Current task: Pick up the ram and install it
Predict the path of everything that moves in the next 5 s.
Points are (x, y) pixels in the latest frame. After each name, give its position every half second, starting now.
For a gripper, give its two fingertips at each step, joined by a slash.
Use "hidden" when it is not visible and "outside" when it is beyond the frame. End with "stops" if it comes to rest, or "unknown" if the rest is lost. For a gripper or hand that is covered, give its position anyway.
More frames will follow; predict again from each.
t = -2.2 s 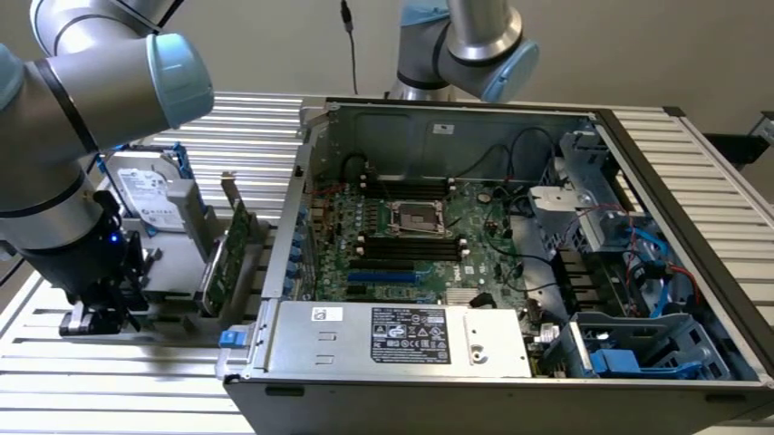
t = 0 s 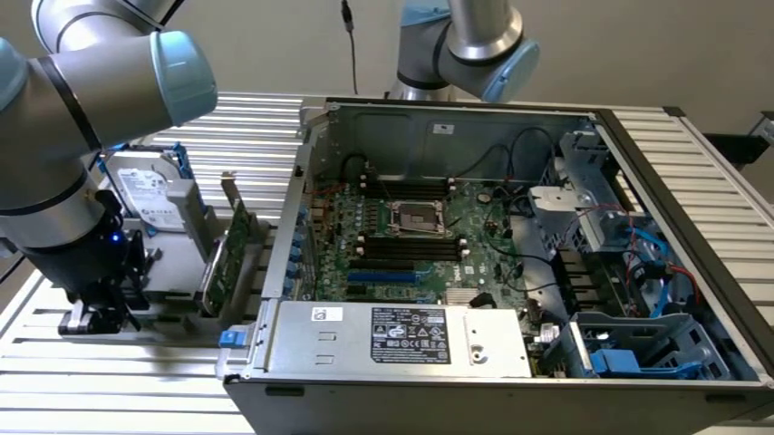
green RAM stick: (140, 295) (140, 295) (140, 295) (139, 294) (136, 293) (129, 289) (121, 285) (113, 281) (108, 273) (110, 257) (118, 243)
gripper: (138, 310)/(130, 330) (136, 316)/(132, 325) (134, 319)/(133, 322) (134, 319)/(133, 322) (133, 317)/(132, 320) (125, 307)/(124, 310) (117, 296)/(116, 299) (112, 284)/(111, 287) (114, 270)/(112, 273) (119, 255)/(117, 258) (128, 240)/(126, 243)

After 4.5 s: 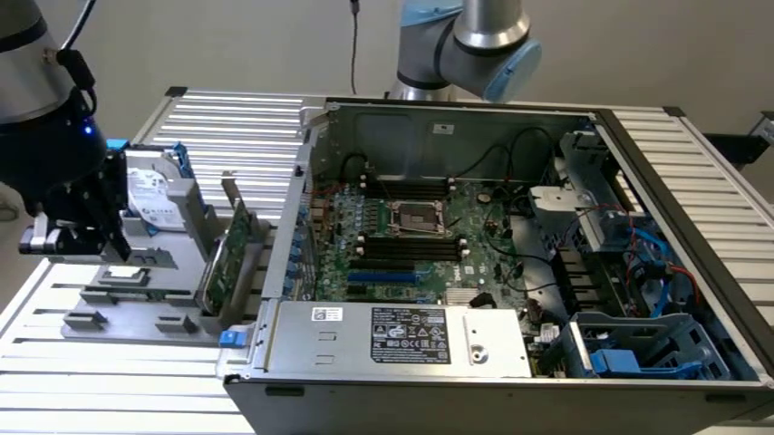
green RAM stick: (110, 257) (118, 243) (131, 232) (149, 224) (167, 217) (186, 210) (207, 204) (228, 197) (250, 192) (275, 188) (296, 184)
gripper: (119, 255)/(117, 258) (128, 240)/(126, 243) (139, 226)/(137, 229) (155, 216)/(154, 219) (178, 212)/(177, 215) (201, 208)/(200, 211) (222, 202)/(222, 205) (243, 194)/(242, 197) (267, 189)/(266, 192) (290, 185)/(289, 188) (312, 182)/(311, 184)

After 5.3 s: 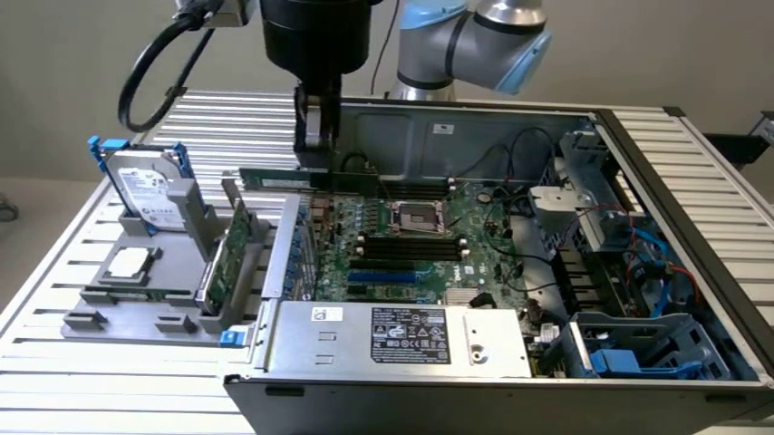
green RAM stick: (310, 181) (332, 177) (354, 173) (374, 170) (391, 167) (405, 163) (412, 161) (415, 160) stops
gripper: (324, 179)/(324, 182) (345, 175)/(345, 178) (367, 172)/(367, 174) (386, 168)/(386, 171) (402, 165)/(402, 167) (416, 161)/(416, 163) (427, 158)/(428, 160) stops

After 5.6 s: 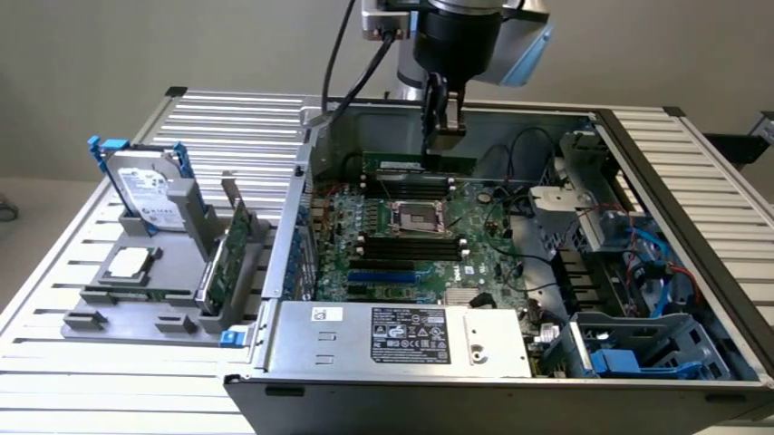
green RAM stick: (420, 164) (420, 173) (421, 181) (421, 188) (422, 194) (422, 199) (422, 205) (421, 212) (421, 219) (420, 225) (418, 230)
gripper: (428, 160)/(429, 162) (428, 173)/(428, 176) (428, 181)/(429, 183) (430, 186)/(431, 188) (432, 192)/(432, 194) (432, 198)/(433, 200) (431, 204)/(432, 206) (431, 210)/(431, 212) (430, 216)/(430, 218) (429, 222)/(429, 224) (427, 227)/(427, 229)

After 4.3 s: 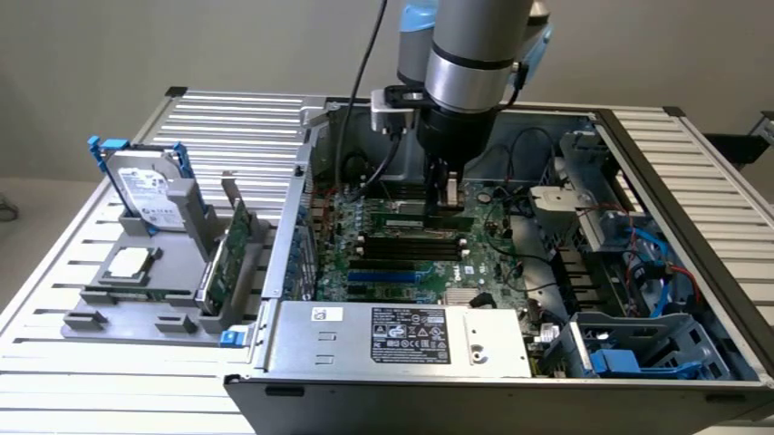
green RAM stick: (421, 222) (419, 228) (416, 233) (414, 235) (414, 237) (413, 239) (413, 241) stops
gripper: (429, 220)/(430, 222) (428, 225)/(428, 227) (425, 230)/(425, 232) (421, 234)/(422, 236) (421, 237)/(421, 240) stops

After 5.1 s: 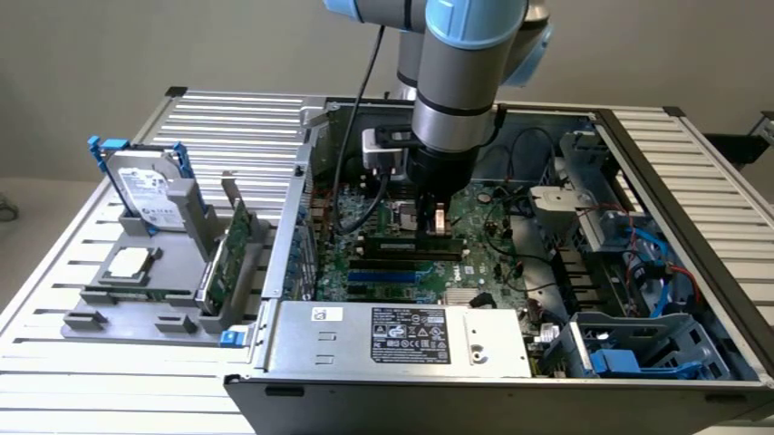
gripper: (421, 242)/(421, 244) (421, 242)/(421, 245) (421, 243)/(421, 245) (421, 242)/(421, 244) (421, 242)/(421, 244) (421, 243)/(421, 245) (421, 243)/(421, 245) (420, 242)/(421, 246) (420, 235)/(422, 249) (421, 225)/(424, 241) (419, 222)/(422, 236)

